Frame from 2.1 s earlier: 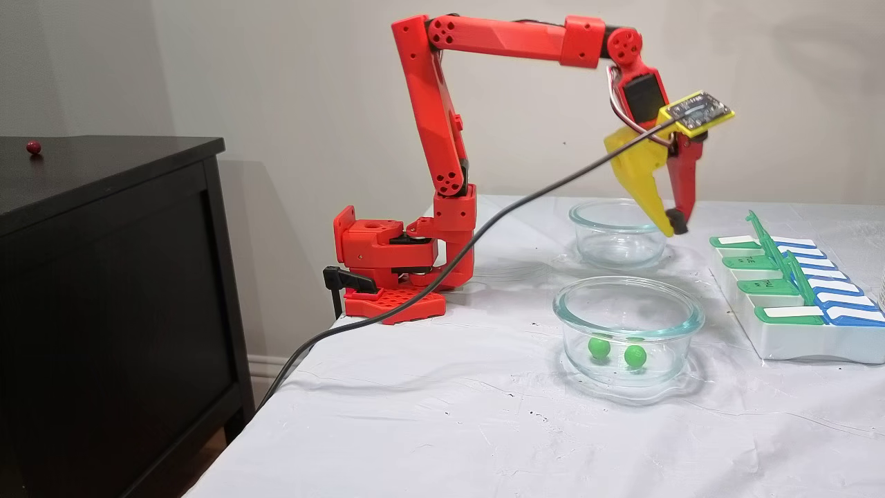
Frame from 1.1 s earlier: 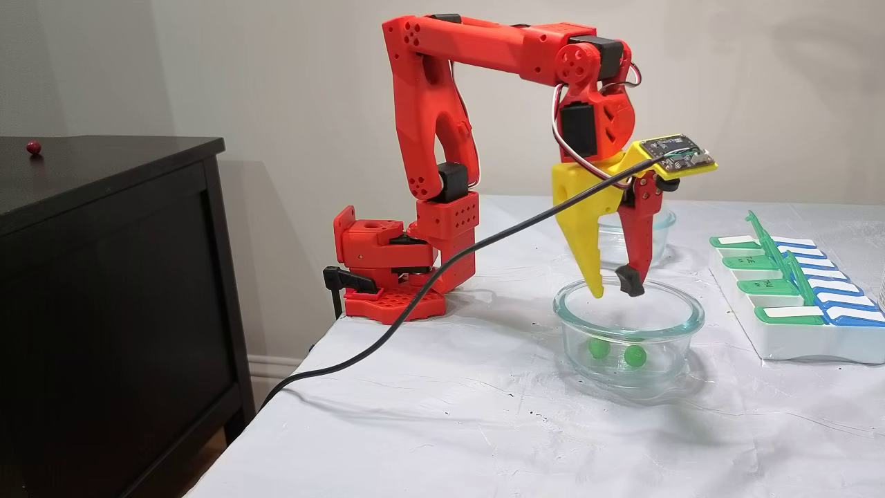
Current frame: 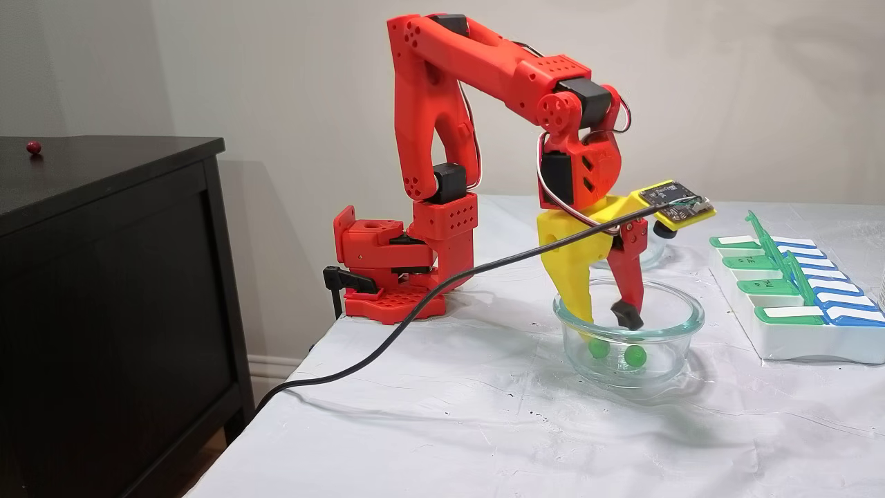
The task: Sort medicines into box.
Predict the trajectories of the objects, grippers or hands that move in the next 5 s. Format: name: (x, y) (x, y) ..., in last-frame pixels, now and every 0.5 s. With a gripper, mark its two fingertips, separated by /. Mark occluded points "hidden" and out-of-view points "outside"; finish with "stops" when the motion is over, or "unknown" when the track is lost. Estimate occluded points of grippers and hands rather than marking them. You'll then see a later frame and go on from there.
green ball: (599, 347) (599, 347) (603, 347) (603, 332) (674, 266) (728, 234) (739, 248) (750, 263) hidden hidden hidden
yellow and red gripper: (588, 342)/(628, 326) (596, 353)/(631, 333) (595, 357)/(622, 340) (591, 342)/(613, 330) (665, 280)/(685, 266) (722, 250)/(741, 234) (732, 263)/(751, 248) (743, 277)/(762, 261) (709, 263)/(723, 256) (642, 264)/(658, 259) (598, 318)/(631, 309)

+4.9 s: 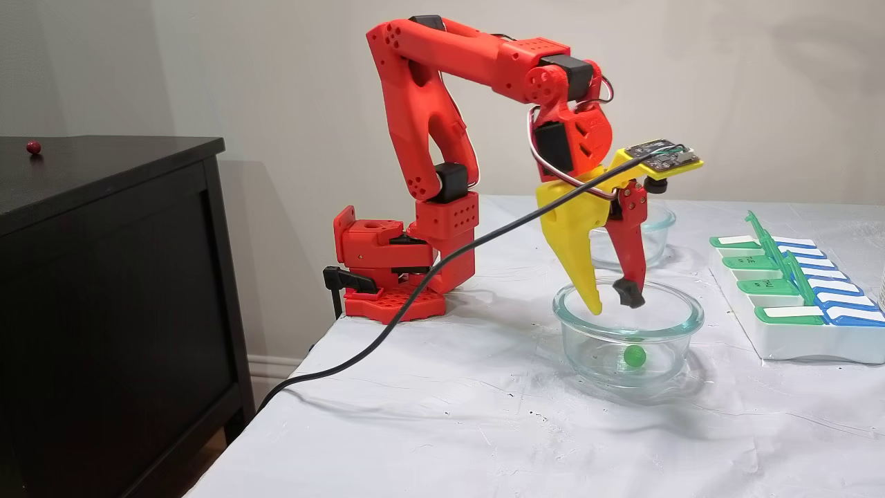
green ball: (635, 356) (635, 356) (637, 356) (636, 355) (635, 354) (636, 354) (637, 353) (636, 352) (650, 309) (711, 270) (762, 253)
yellow and red gripper: (597, 314)/(631, 304) (602, 336)/(635, 328) (609, 355)/(643, 341) (617, 363)/(651, 345) (624, 366)/(657, 346) (629, 366)/(660, 348) (632, 364)/(658, 349) (630, 364)/(651, 352) (642, 322)/(663, 310) (703, 284)/(723, 270) (754, 266)/(774, 251)

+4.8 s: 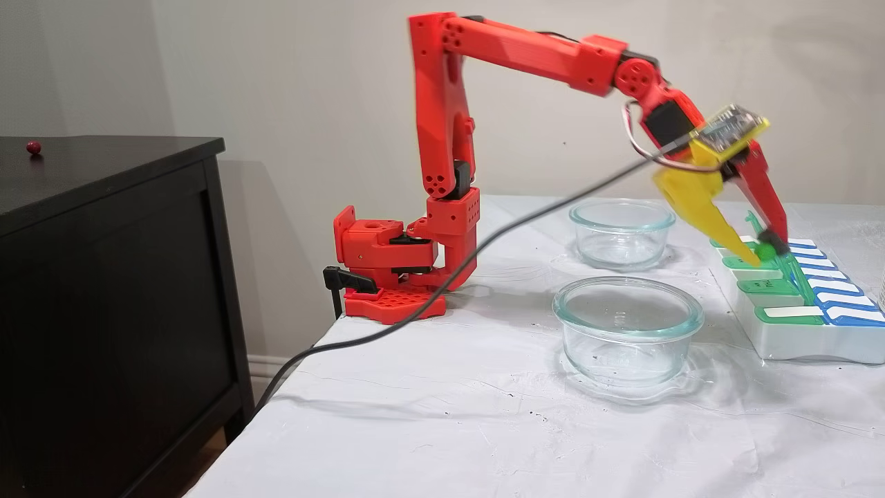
green ball: (765, 253) (757, 253) (749, 252) (749, 251) (756, 258) (761, 279) hidden hidden hidden hidden hidden
yellow and red gripper: (758, 266)/(777, 250) (749, 266)/(770, 252) (740, 267)/(762, 253) (739, 266)/(762, 253) (746, 272)/(768, 259) (752, 292)/(774, 279) (761, 289)/(780, 278) (767, 268)/(780, 258) (767, 233)/(776, 224) (763, 189)/(770, 180) (758, 202)/(763, 195)

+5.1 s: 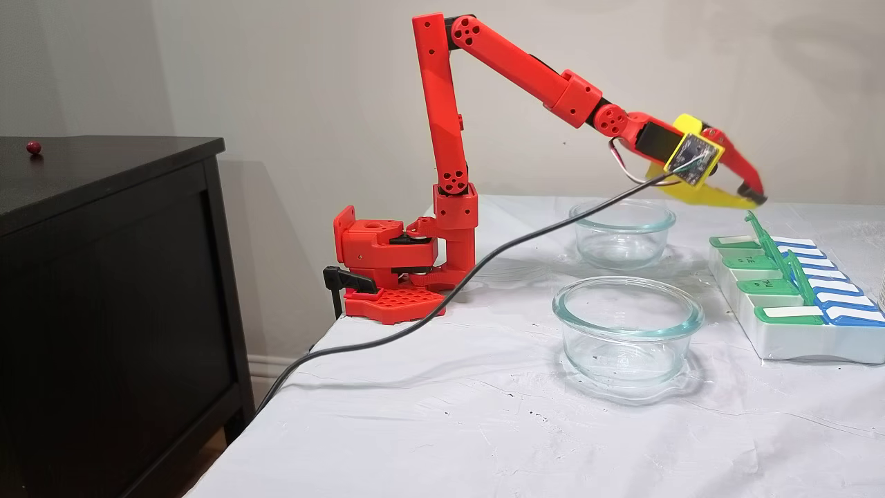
green pill box lid: (758, 230) (749, 239) (740, 249) stops
green pill box lid: (774, 253) (774, 253) (774, 253) (774, 253) (774, 253) (770, 258) (764, 265) (758, 271) stops
yellow and red gripper: (756, 208)/(762, 201) (745, 229)/(753, 222) (734, 250)/(744, 243) (729, 250)/(738, 243) (733, 226)/(741, 218) (732, 234)/(741, 226) (730, 251)/(739, 244) (728, 268)/(737, 262) (730, 265)/(740, 259) (733, 257)/(743, 250) (743, 242)/(752, 235)

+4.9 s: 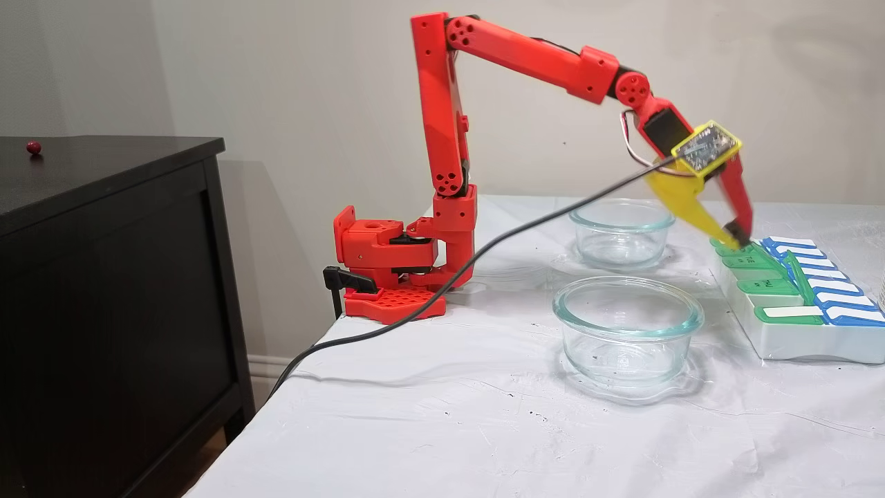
green pill box lid: (801, 278) (801, 278) (801, 278) (801, 278) (801, 278) (801, 278) (801, 278) (792, 285) (781, 294) stops
yellow and red gripper: (736, 250)/(745, 243) (762, 224)/(771, 217) (757, 258)/(767, 251) (751, 272)/(761, 265) (758, 274)/(767, 267) (753, 255)/(763, 249) (791, 250)/(800, 242) (795, 265)/(804, 257) (787, 284)/(798, 277) (783, 292)/(794, 286) (779, 292)/(790, 286)

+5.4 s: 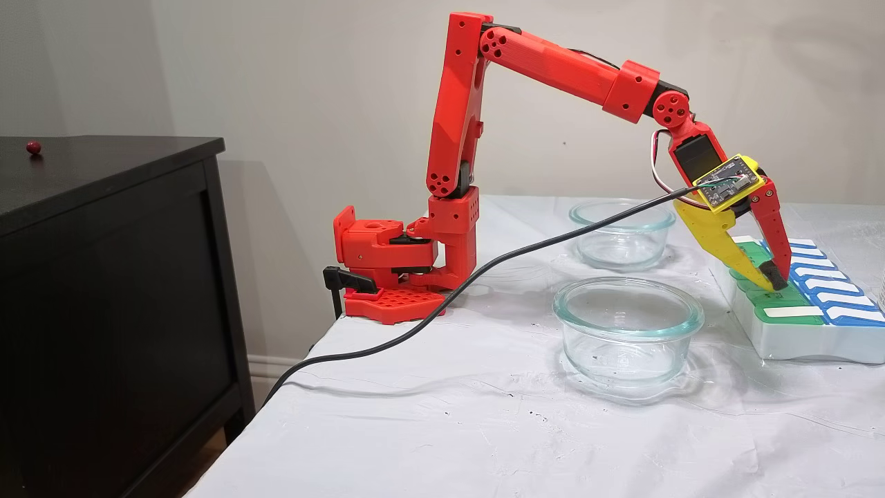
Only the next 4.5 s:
yellow and red gripper: (772, 292)/(783, 286) (769, 293)/(780, 288) (748, 297)/(758, 292) (727, 300)/(737, 296) (643, 238)/(653, 231) (538, 288)/(549, 284) stops

